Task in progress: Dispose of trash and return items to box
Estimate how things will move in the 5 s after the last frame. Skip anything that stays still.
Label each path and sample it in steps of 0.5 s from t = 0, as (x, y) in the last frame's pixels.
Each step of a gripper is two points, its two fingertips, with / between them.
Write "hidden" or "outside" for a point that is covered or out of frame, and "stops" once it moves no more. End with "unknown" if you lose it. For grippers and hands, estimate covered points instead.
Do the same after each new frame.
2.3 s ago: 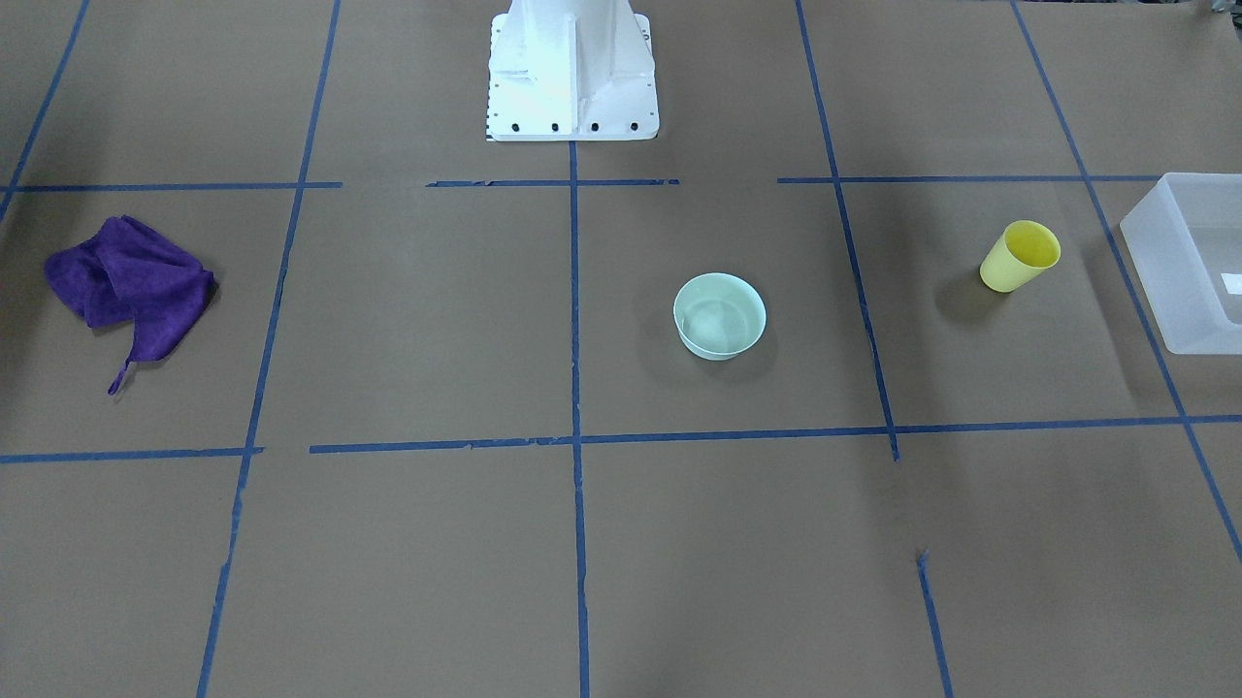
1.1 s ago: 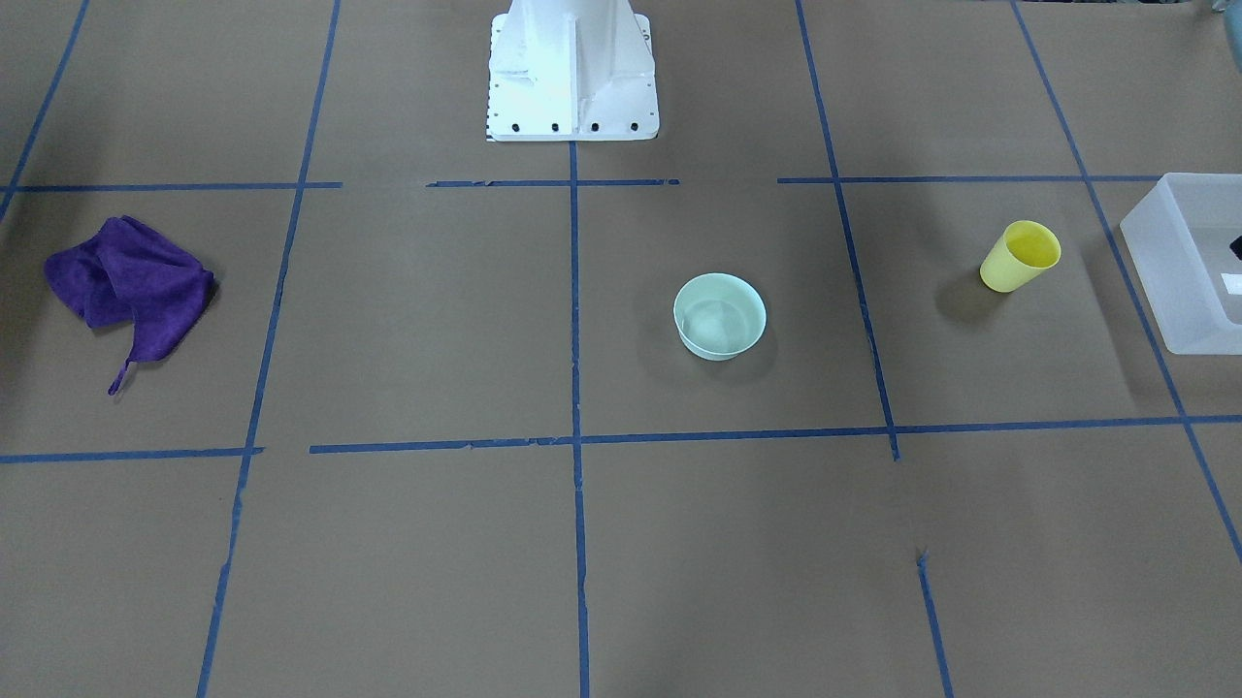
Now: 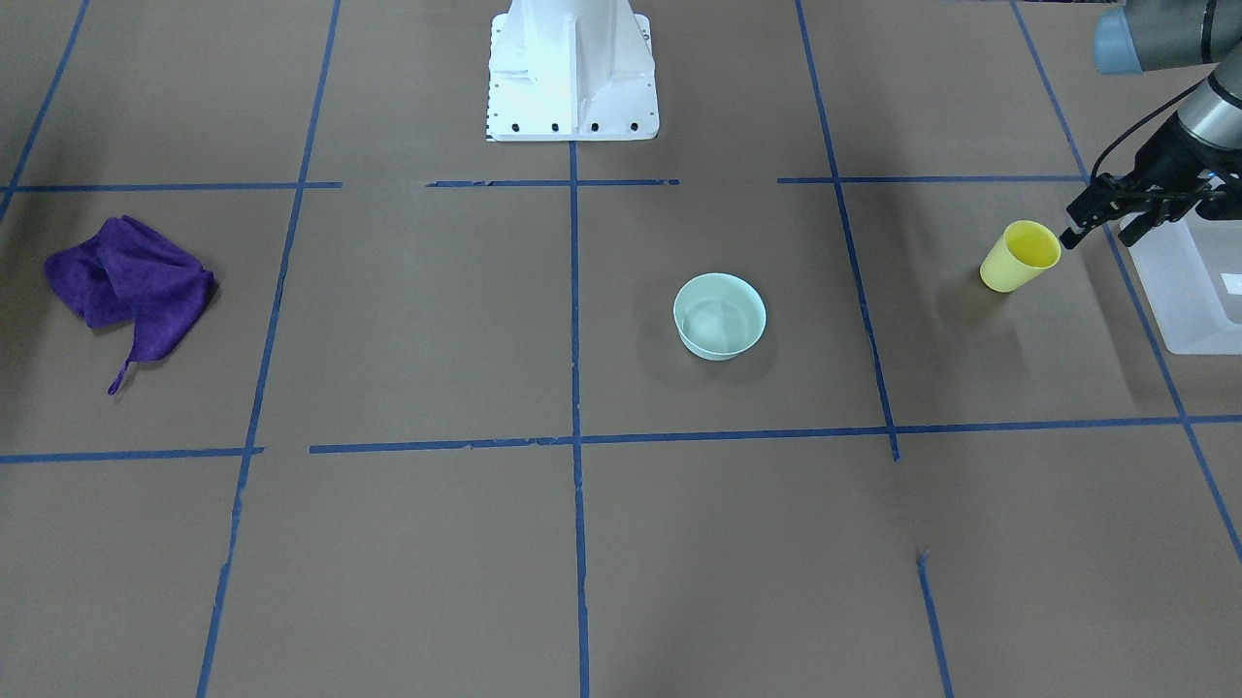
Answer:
yellow plastic cup: (1019, 256) (1019, 256) (1019, 256) (1018, 256) (1016, 255) (1019, 252) (1033, 248) (1047, 243) hidden hidden hidden
robot's left gripper: (1118, 243)/(1061, 246) (1090, 248)/(1036, 251) (1077, 250)/(1025, 252) (1063, 259)/(1029, 261) (1041, 263)/(1039, 263) (1032, 253)/(1030, 252) (1045, 249)/(1043, 249) (1071, 249)/(1069, 249) (1100, 245)/(1098, 244) (1214, 242)/(1211, 242) outside
robot's right gripper: outside outside outside outside outside outside outside (68, 294)/(1, 299) (137, 294)/(70, 301) (174, 289)/(109, 297) (171, 291)/(130, 296)

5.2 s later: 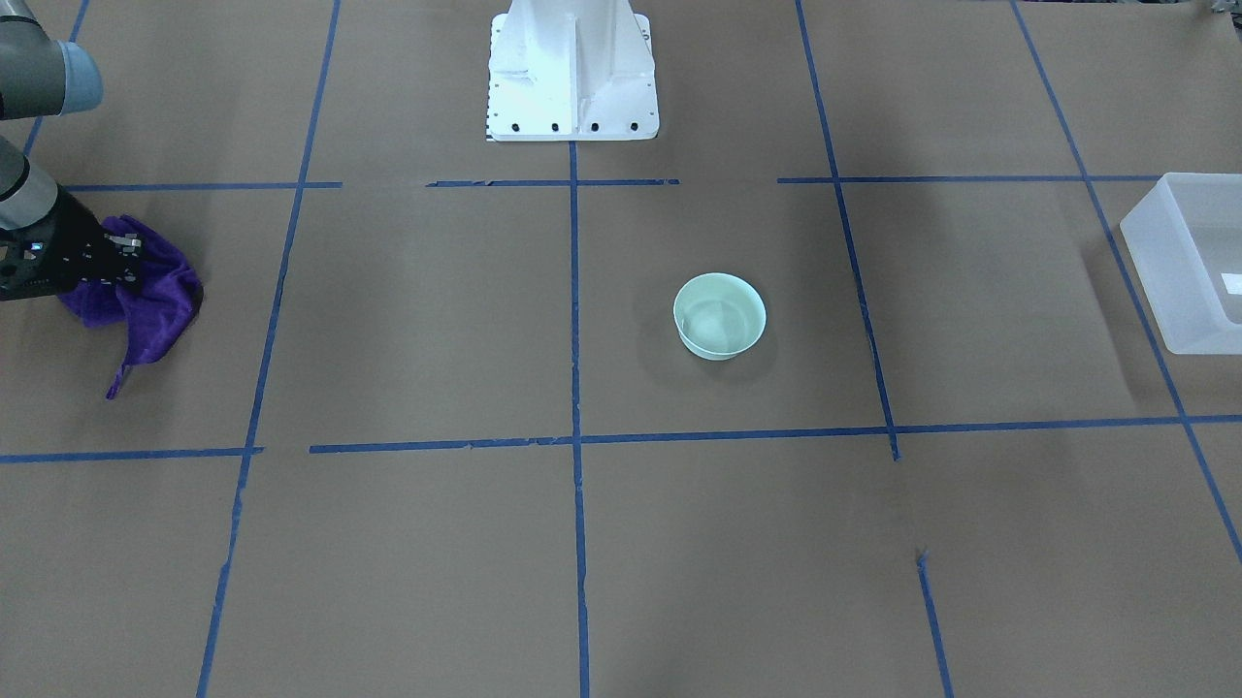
purple cloth: (136, 289) (116, 281) (93, 267) (65, 244) (39, 231) (16, 223) hidden hidden hidden hidden hidden
robot's left gripper: outside outside outside outside outside outside outside outside outside/(1232, 253) outside outside
robot's right gripper: (160, 293)/(153, 293) (160, 277)/(159, 277) (108, 242)/(107, 242) (47, 216)/(45, 216) outside outside outside outside outside outside outside

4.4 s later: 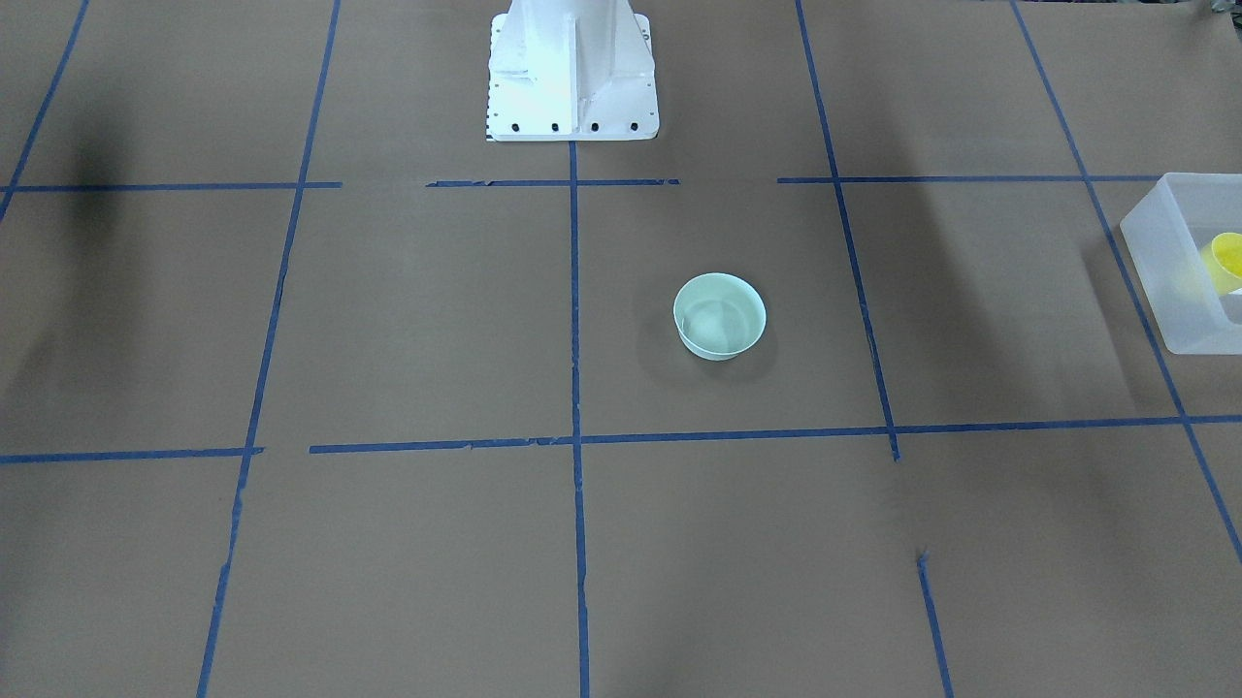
robot's left gripper: outside outside outside (1214, 260)/(1145, 258) (1067, 258)/(1009, 254) (955, 255)/(901, 253) (849, 264)/(794, 267) (785, 277)/(728, 287) (780, 290)/(729, 302) (766, 301)/(739, 307) (752, 301)/(751, 301)

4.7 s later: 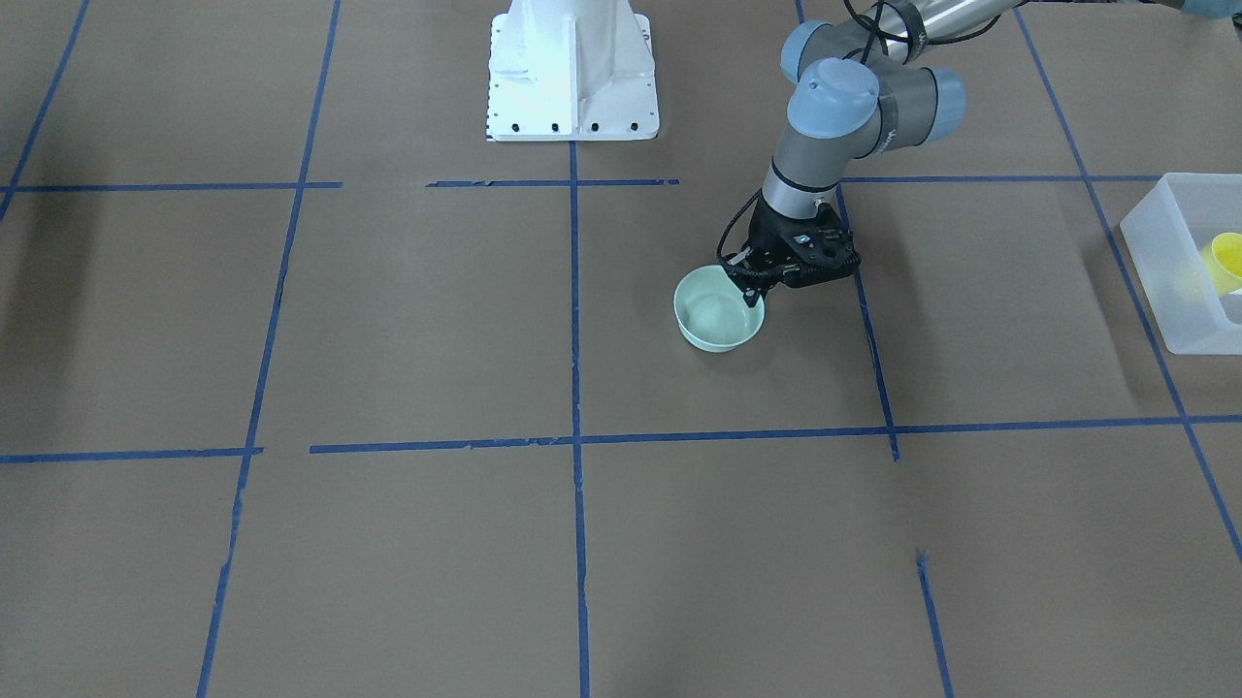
pale green bowl: (718, 308) (752, 309) (794, 310) (939, 310) (1083, 310) (1223, 310) hidden hidden hidden hidden hidden
robot's left gripper: (755, 303)/(748, 305) (757, 297)/(755, 298) (822, 309)/(820, 310) (925, 322)/(924, 322) (1102, 322)/(1100, 322) outside outside outside outside outside outside

